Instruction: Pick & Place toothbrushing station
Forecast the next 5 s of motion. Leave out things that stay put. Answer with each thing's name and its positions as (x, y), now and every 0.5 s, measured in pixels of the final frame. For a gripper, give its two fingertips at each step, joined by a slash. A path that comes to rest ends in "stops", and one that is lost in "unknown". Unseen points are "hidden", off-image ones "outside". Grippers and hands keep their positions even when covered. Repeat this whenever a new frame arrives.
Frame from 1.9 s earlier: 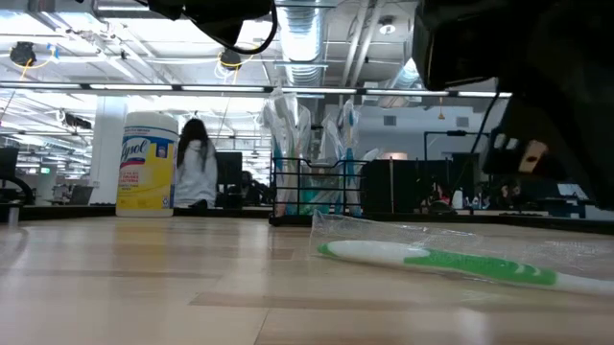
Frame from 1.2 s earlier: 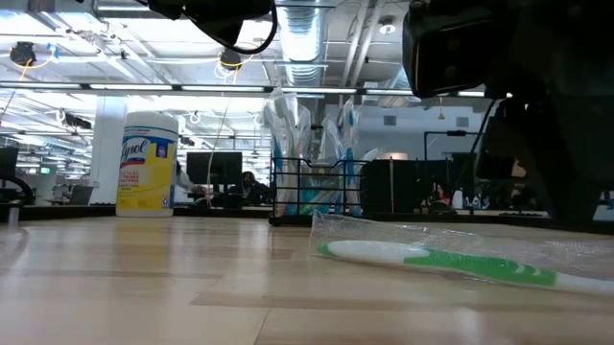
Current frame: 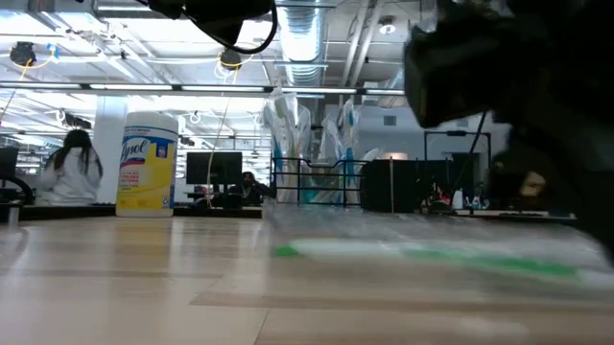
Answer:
green and white wrapped toothbrush: (470, 255) (430, 161) (332, 83) (292, 58) (255, 18) (238, 6) (231, 9) (229, 12) (228, 14) (219, 12) (201, 6)
robot's left gripper: (267, 3)/outside (267, 3)/outside outside outside outside/(230, 12) (247, 6)/(239, 23) (237, 26)/(236, 27) (237, 26)/(236, 27) (236, 28)/(235, 29) (235, 28)/(234, 29) (242, 10)/(241, 11)
robot's right gripper: outside (479, 159)/(479, 159) (374, 80)/(374, 80) (331, 69)/(331, 69) (291, 21)/(291, 21) outside outside outside outside outside outside

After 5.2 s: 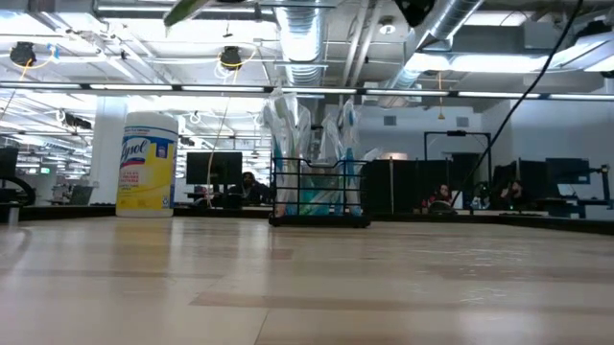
green and white wrapped toothbrush: (194, 4) (206, 2) hidden hidden hidden hidden hidden (295, 16) (316, 39) (336, 63) (354, 83)
robot's right gripper: outside outside outside outside outside outside outside outside outside (354, 25)/(355, 26) (355, 58)/(355, 58)

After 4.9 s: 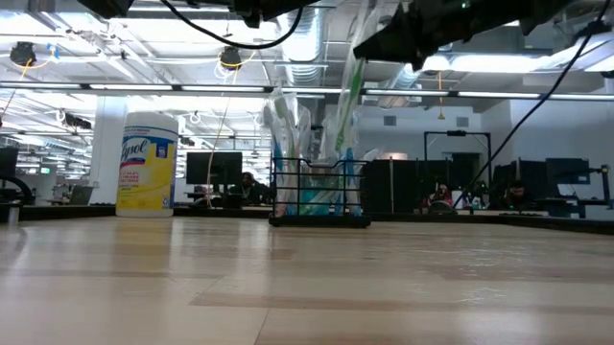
green and white wrapped toothbrush: (353, 81) (355, 89) (358, 106) (360, 125) (356, 145) (353, 154) stops
robot's left gripper: outside outside outside outside outside outside outside outside (326, 1)/outside (274, 31)/(275, 22) (202, 53)/(197, 41)
robot's right gripper: (355, 53)/(355, 53) (355, 64)/(355, 64) (358, 77)/(358, 77) (354, 92)/(354, 92) (348, 116)/(348, 116) (343, 130)/(344, 131) (343, 133)/(345, 135) (361, 124)/(366, 129) (386, 102)/(389, 109) (437, 90)/(435, 97) (472, 81)/(466, 90)

